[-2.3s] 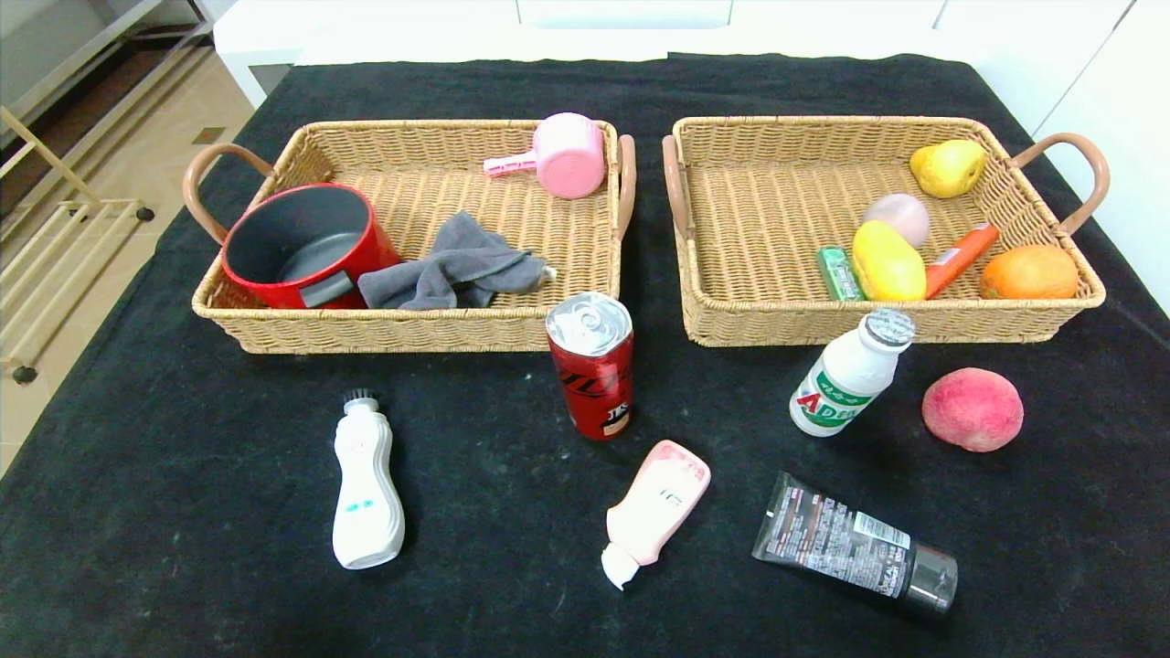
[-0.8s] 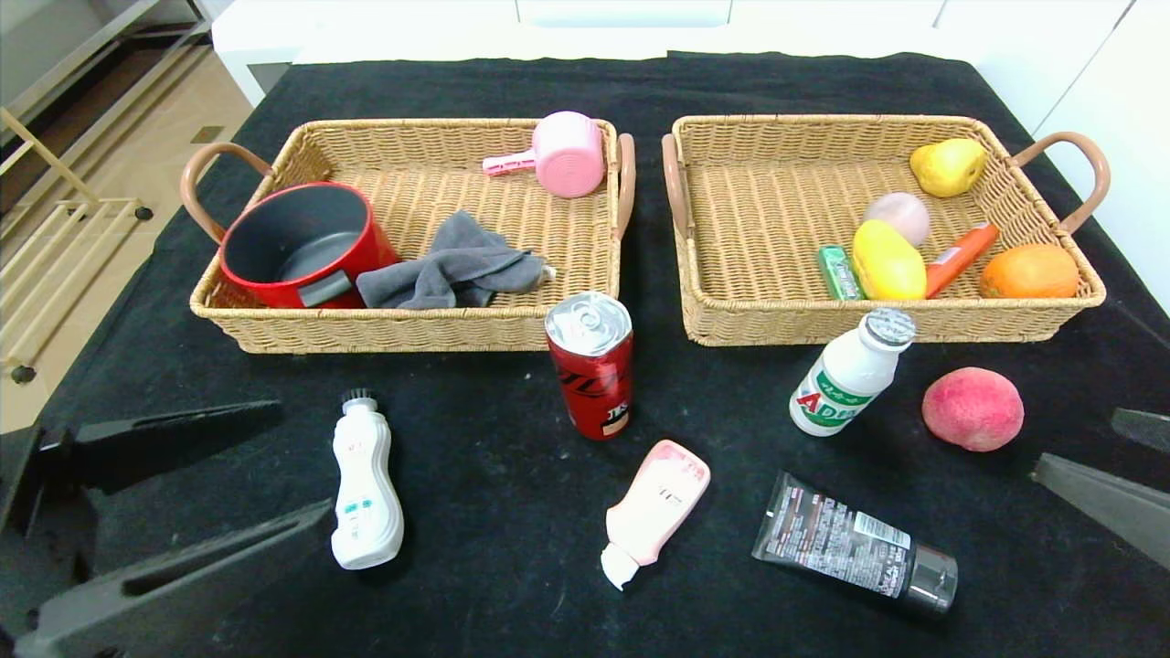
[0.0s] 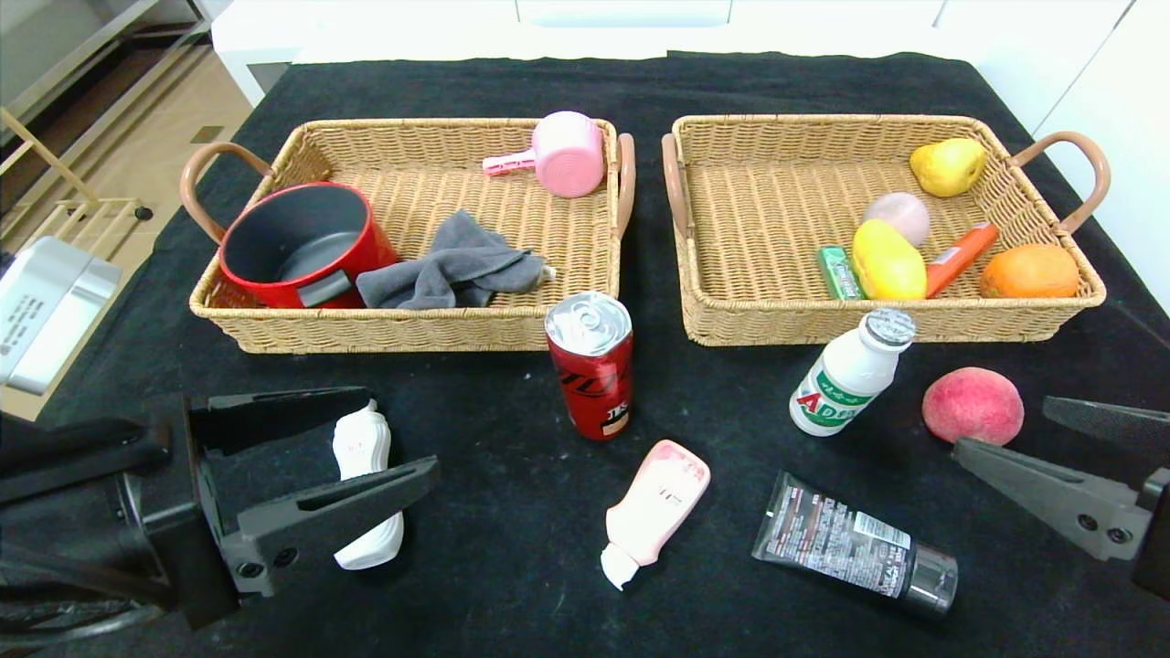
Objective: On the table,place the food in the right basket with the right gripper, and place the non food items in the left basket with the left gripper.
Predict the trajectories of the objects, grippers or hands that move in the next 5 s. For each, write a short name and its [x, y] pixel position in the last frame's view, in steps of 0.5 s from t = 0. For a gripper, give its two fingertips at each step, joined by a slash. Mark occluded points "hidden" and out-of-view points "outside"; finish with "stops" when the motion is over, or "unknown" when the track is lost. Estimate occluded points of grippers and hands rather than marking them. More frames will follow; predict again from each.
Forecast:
right gripper: [952, 450]/[1044, 406] [974, 442]/[1065, 403] [1020, 411]/[1141, 387] [990, 398]/[1082, 375] [959, 385]/[1024, 363] [929, 374]/[968, 352] [915, 393]/[954, 366] [910, 395]/[951, 369] [914, 406]/[952, 378] stops

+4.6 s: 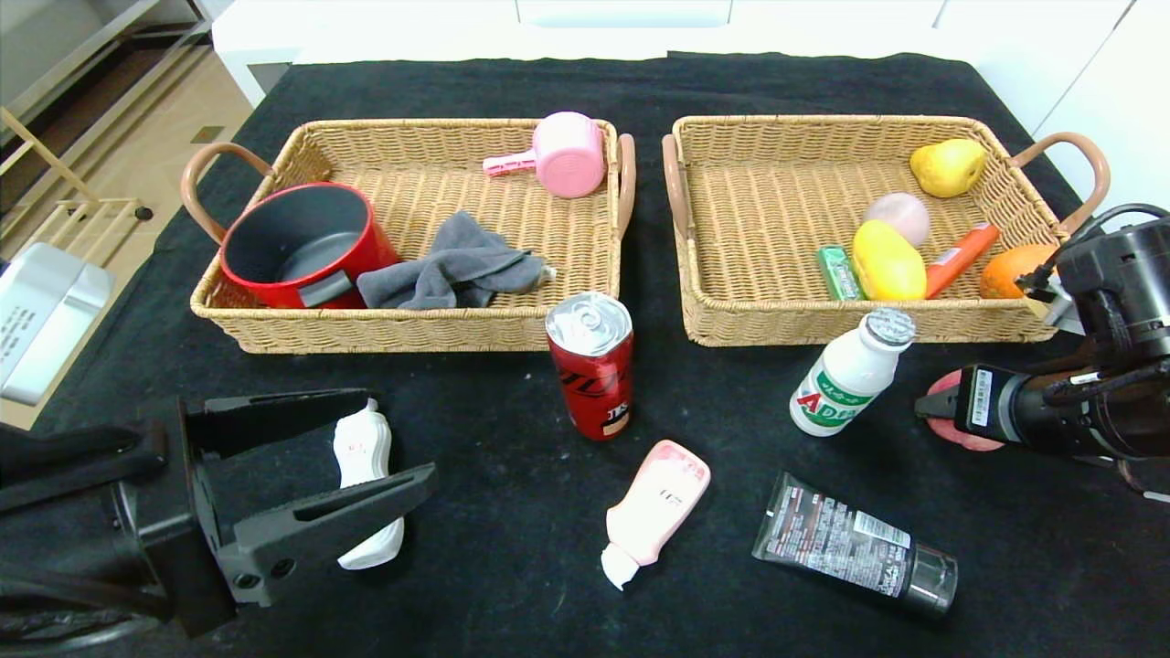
pink peach: [974, 408] [983, 409] [1010, 323] [1026, 253] [1015, 227] [994, 239] [980, 267] stops
right gripper: [914, 408]/[952, 378] [923, 411]/[961, 380] [950, 331]/[987, 299] [965, 265]/[1002, 233] [954, 236]/[992, 207] [943, 219]/[984, 189] [942, 230]/[987, 203] [971, 316]/[1043, 288] [962, 416]/[1048, 374] [916, 479]/[1005, 423] [861, 462]/[956, 410]

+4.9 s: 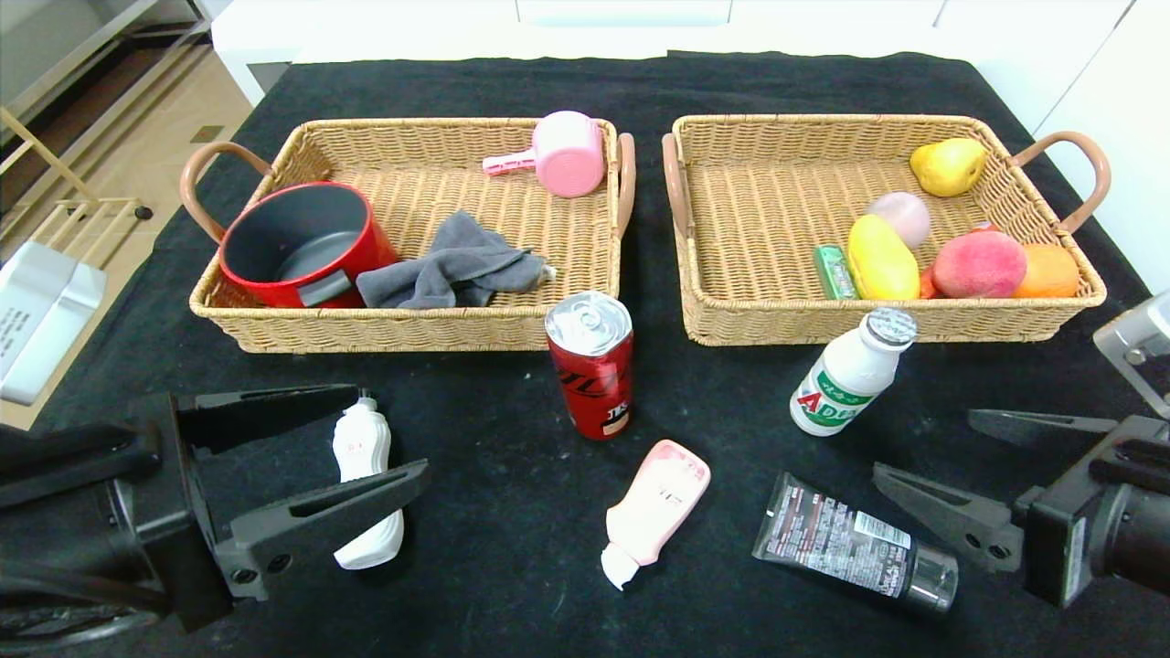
white milk bottle with green label: [848, 375] [848, 375] [848, 375] [848, 375] [848, 375] [844, 377] [847, 378] [861, 377] [891, 339] [903, 247] [836, 191]
right gripper: [874, 473]/[969, 419] [824, 432]/[923, 388] [804, 414]/[902, 375] [788, 398]/[884, 363] [786, 393]/[877, 358] [802, 387]/[875, 363] [817, 383]/[880, 365] [830, 383]/[896, 364] [854, 346]/[925, 327] [861, 258]/[934, 238] [800, 201]/[866, 184]

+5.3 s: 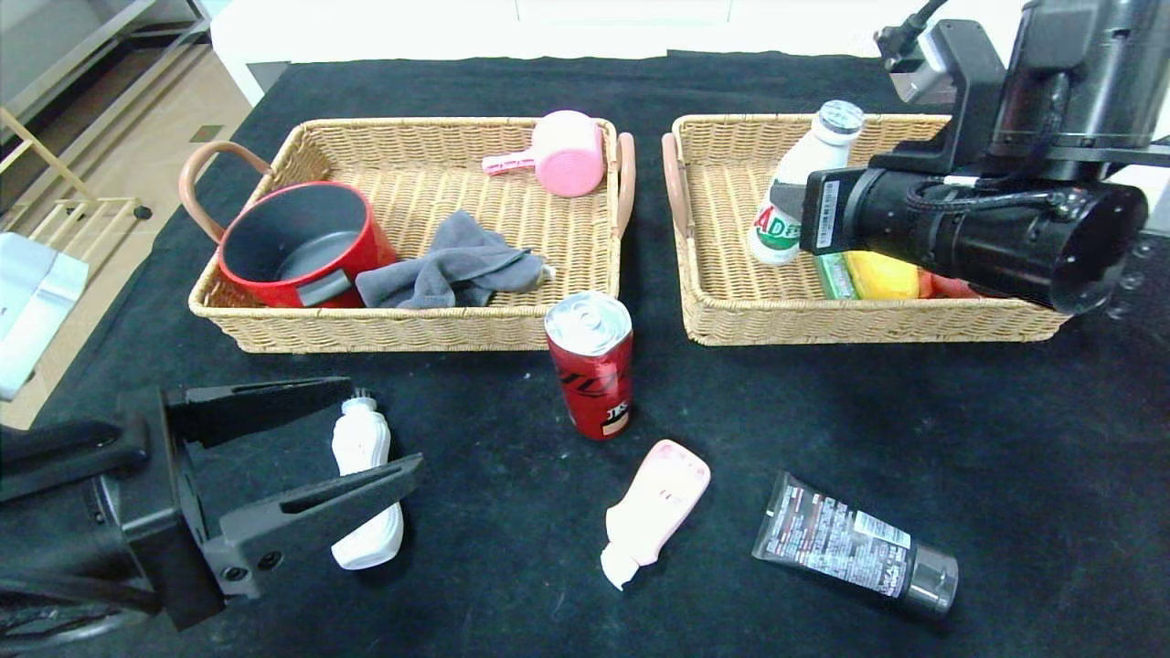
white milk bottle with green label: [803, 186] [788, 196] [759, 208] [731, 202] [720, 199] stops
left gripper: [422, 461]/[353, 384] [424, 463]/[355, 386] [426, 466]/[356, 387] [425, 466]/[355, 387] [422, 462]/[353, 384] [407, 435]/[332, 365] stops
right gripper: [770, 194]/[830, 177] [758, 201]/[817, 182] [750, 203]/[823, 177] [750, 248]/[828, 224] [729, 378]/[821, 333] [636, 435]/[733, 362] [576, 440]/[669, 366] [556, 418]/[652, 353] [536, 396]/[636, 341] [526, 377]/[628, 332] [538, 366]/[629, 334]

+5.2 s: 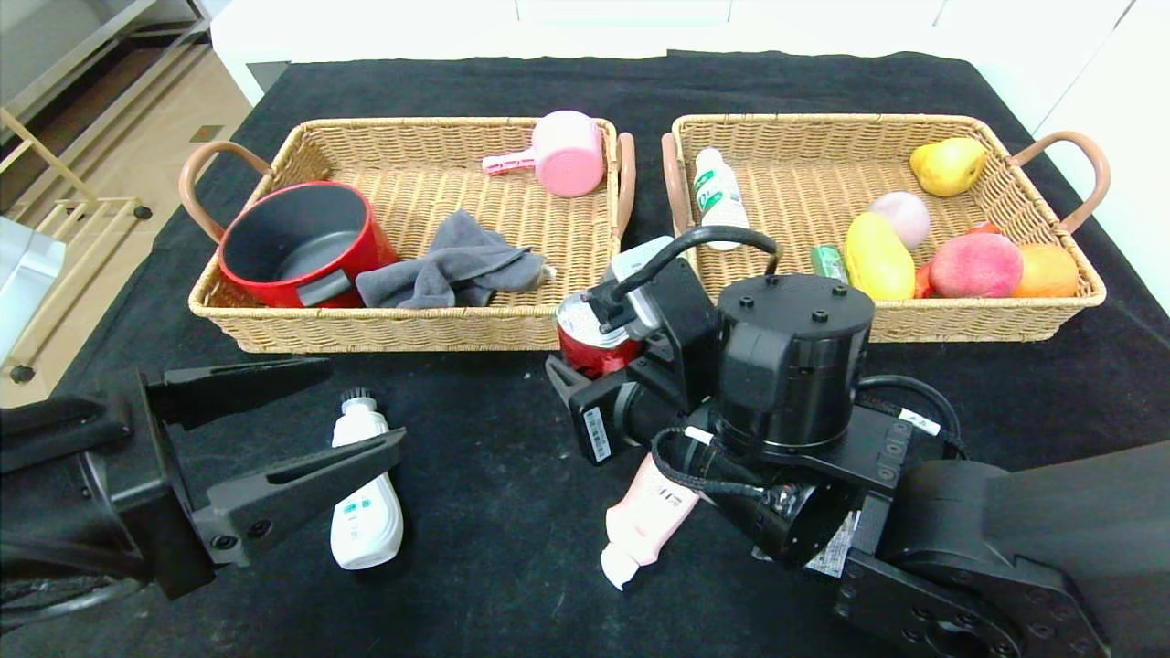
red soda can: [601, 358] [601, 358] [609, 348] [647, 306] [727, 231] [800, 174] [815, 184] [806, 193] [788, 200] stops
left gripper: [406, 437]/[333, 366] [407, 438]/[333, 366] [410, 439]/[335, 368] [413, 441]/[338, 370] [415, 443]/[340, 373] [415, 444]/[340, 373] [415, 444]/[340, 373] [415, 444]/[340, 373] [416, 445]/[341, 374] [421, 450]/[346, 378] [425, 455]/[351, 383]
right gripper: [547, 364]/[631, 336] [548, 362]/[631, 336] [553, 350]/[640, 324] [586, 305]/[683, 280] [666, 227]/[768, 210] [743, 168]/[836, 157] [766, 176]/[850, 165] [769, 183]/[848, 171] [773, 216]/[852, 194] [822, 318]/[899, 265] [871, 421]/[946, 336]

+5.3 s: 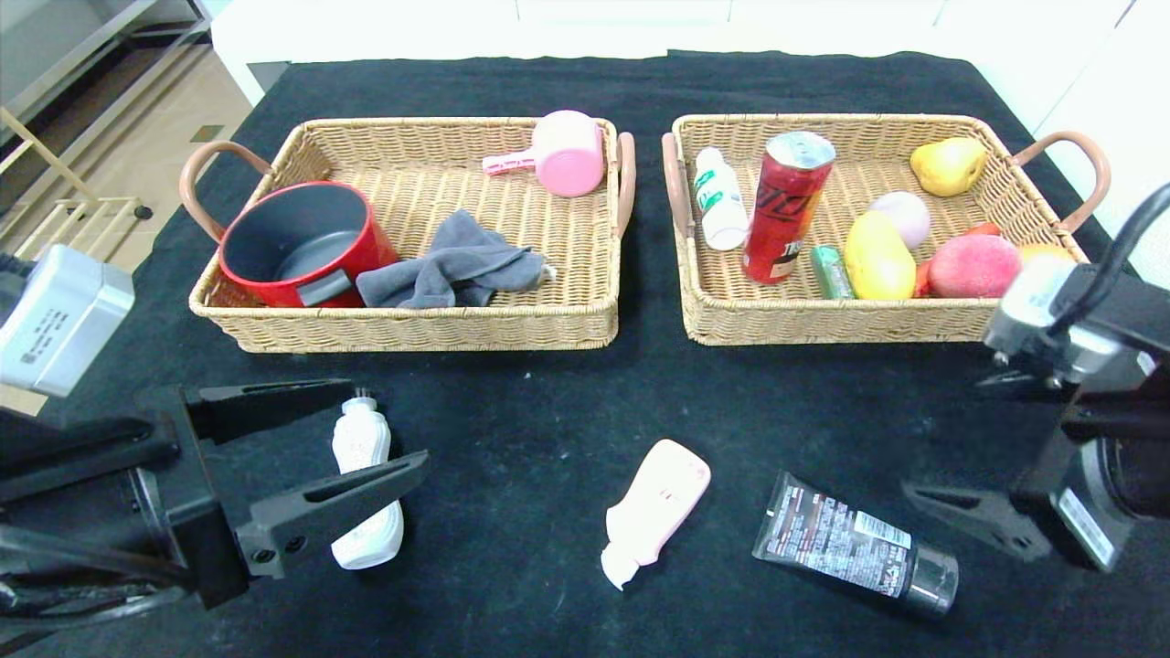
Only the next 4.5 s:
black cosmetic tube: [852, 545] [852, 545] [852, 545] [852, 545] [852, 545] [852, 544] [852, 542] [852, 541] [853, 522] [854, 497]
right gripper: [903, 490]/[978, 384] [940, 594]/[993, 488] [896, 623]/[936, 510] [882, 625]/[920, 509] [868, 627]/[905, 507] [858, 625]/[891, 507] [861, 609]/[886, 511] [863, 597]/[883, 514] [858, 578]/[881, 493] [852, 554]/[879, 466]

